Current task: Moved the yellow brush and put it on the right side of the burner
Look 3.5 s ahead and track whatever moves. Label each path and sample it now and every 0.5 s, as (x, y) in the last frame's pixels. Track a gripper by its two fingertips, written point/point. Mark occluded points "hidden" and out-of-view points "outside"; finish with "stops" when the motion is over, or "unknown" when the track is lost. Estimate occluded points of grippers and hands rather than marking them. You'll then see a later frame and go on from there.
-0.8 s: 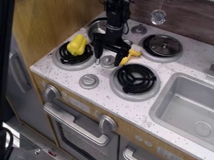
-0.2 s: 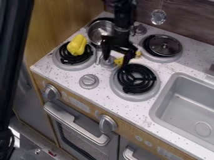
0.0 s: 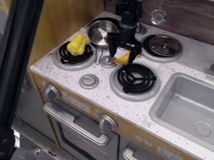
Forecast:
yellow brush: (129, 55) (128, 55) (128, 54) (129, 55) (129, 52) (131, 70) (131, 76) (130, 80)
black robot gripper: (112, 57)/(129, 64) (115, 56)/(132, 63) (119, 56)/(133, 62) (121, 60)/(127, 63) (122, 57)/(127, 60) (124, 75)/(129, 79) (124, 80)/(129, 84) (125, 78)/(138, 83)

